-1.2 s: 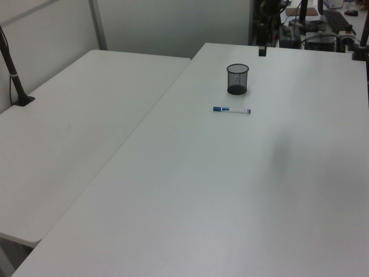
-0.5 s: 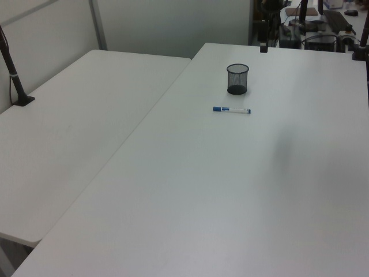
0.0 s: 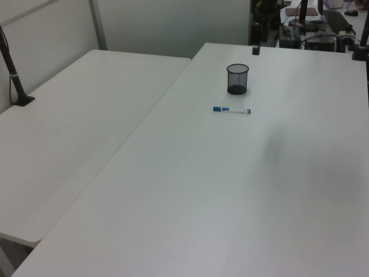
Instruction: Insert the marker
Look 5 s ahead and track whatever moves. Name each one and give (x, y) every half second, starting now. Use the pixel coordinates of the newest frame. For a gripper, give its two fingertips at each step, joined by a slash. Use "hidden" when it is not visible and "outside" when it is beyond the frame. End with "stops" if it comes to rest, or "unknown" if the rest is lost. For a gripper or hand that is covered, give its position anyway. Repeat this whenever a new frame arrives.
blue and white marker: (232, 110) (232, 110) (232, 110) (231, 111) (231, 111) (229, 101) (231, 65) (236, 51) (234, 55) (233, 63) (234, 76)
gripper: (265, 42)/(257, 55) (244, 60)/(235, 72) (230, 86)/(221, 97) (225, 102)/(218, 110) (222, 107)/(220, 110) (219, 99)/(217, 101) (226, 55)/(224, 57) (231, 37)/(228, 39) (228, 49)/(226, 50) (227, 51)/(224, 53) (222, 53)/(213, 59)

